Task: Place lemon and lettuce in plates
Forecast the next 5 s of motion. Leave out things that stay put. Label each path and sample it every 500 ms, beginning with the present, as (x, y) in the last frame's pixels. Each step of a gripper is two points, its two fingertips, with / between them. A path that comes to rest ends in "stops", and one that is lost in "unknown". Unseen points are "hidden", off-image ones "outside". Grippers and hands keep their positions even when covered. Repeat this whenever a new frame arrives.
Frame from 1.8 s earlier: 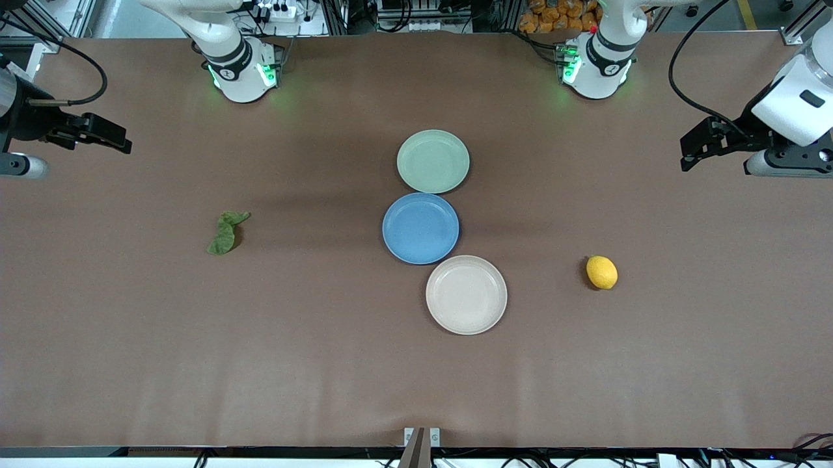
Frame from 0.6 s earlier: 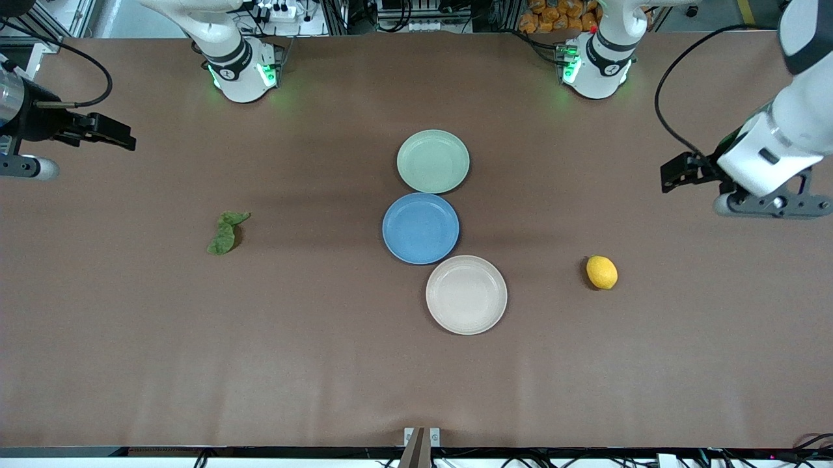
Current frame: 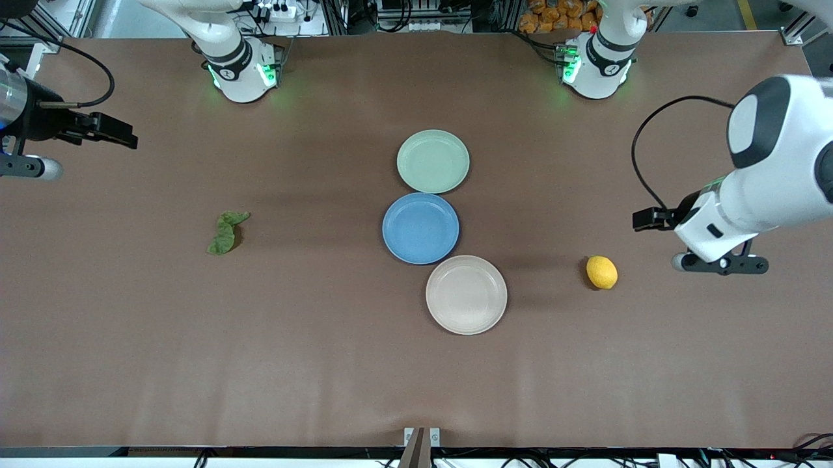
yellow lemon: (601, 272) (601, 272) (601, 272) (601, 272) (601, 272) (601, 272) (601, 272) (602, 273) (596, 278) (582, 286) (568, 295)
robot's left gripper: (638, 227)/(684, 228) (621, 249)/(663, 250) (609, 252)/(648, 253) (600, 261)/(637, 262) (594, 265)/(629, 265) (593, 268)/(629, 269) (589, 269)/(624, 271) (591, 274)/(616, 273) (594, 285)/(619, 283) (585, 298)/(610, 293) (560, 302)/(584, 293)
robot's right gripper: (84, 140)/(135, 143) (85, 139)/(136, 143) (86, 139)/(136, 142) (89, 135)/(139, 138) (89, 136)/(139, 139) (99, 151)/(147, 154) (128, 180)/(172, 183) (166, 207)/(203, 212) (195, 219)/(228, 223) (207, 223)/(237, 227) (211, 225)/(240, 230)

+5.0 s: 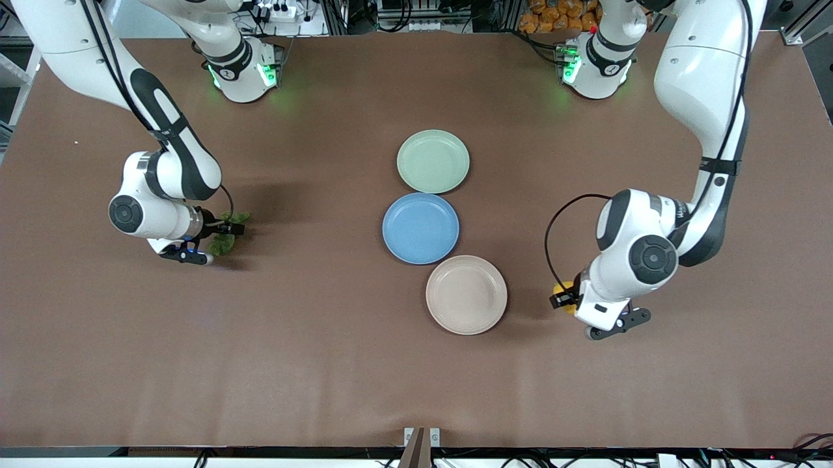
yellow lemon: (568, 295) (518, 294) (484, 291) (472, 291) stops
green lettuce leaf: (226, 234) (225, 233) (224, 230) (232, 226) (272, 215) (316, 193) (378, 165) (417, 158) (431, 164) (435, 169) (436, 170)
robot's left gripper: (558, 302)/(582, 293) (514, 300)/(536, 288) (468, 294)/(490, 282) (457, 291)/(486, 275) (468, 296)/(498, 280) (501, 299)/(534, 284) (540, 288)/(575, 274) (547, 282)/(580, 266) (567, 269)/(599, 252) (585, 262)/(621, 253) (589, 240)/(627, 235)
robot's right gripper: (212, 225)/(240, 230) (220, 225)/(229, 227) (222, 226)/(224, 226) (233, 220)/(234, 221) (275, 209)/(276, 209) (318, 188)/(320, 188) (381, 159)/(383, 159) (416, 152)/(417, 152) (431, 163)/(433, 163) (427, 160)/(440, 167) (414, 150)/(444, 165)

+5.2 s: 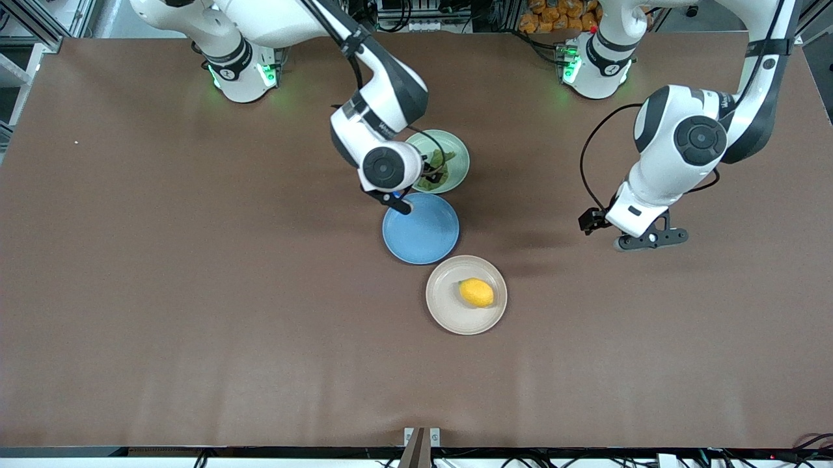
robot's left gripper: (587, 232)/(626, 227) (594, 221)/(635, 218) (619, 210)/(666, 210) (639, 191)/(691, 191) (648, 172)/(702, 173) (656, 154)/(712, 155) stops
robot's right gripper: (401, 152)/(431, 169) (344, 154)/(378, 171) (258, 169)/(298, 180) (215, 180)/(258, 189) (158, 190)/(202, 197) (128, 189)/(175, 195) (105, 158)/(156, 162) (106, 150)/(157, 153) (113, 145)/(163, 147) (120, 142)/(169, 144) (114, 137)/(164, 140)

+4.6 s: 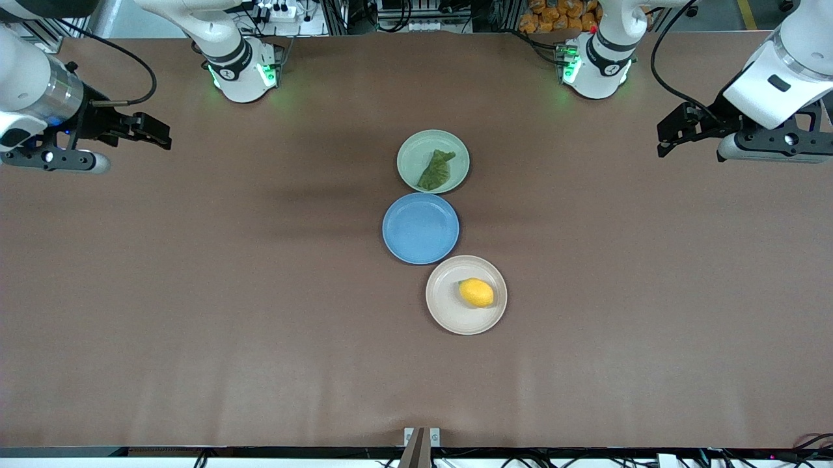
robot's right gripper: (119, 142)/(168, 144) (114, 137)/(163, 139) (98, 136)/(146, 141) (92, 143)/(138, 149) (87, 157)/(134, 162) stops

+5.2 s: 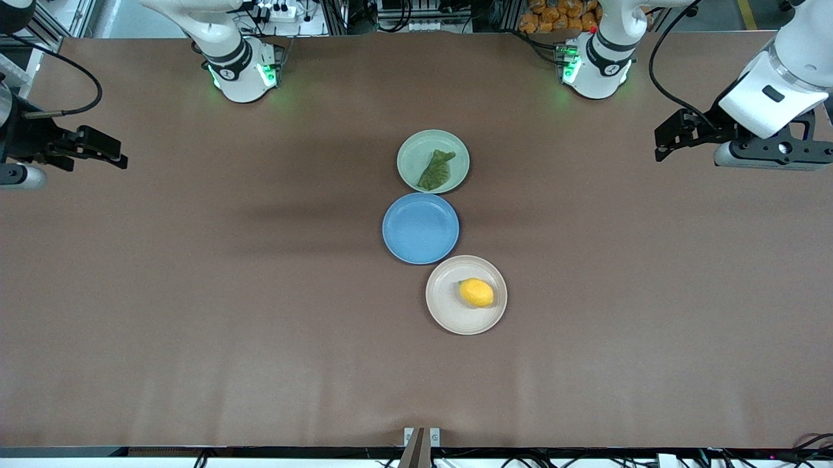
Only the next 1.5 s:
robot's right gripper: (76, 166)/(125, 164) (64, 175)/(114, 176) stops

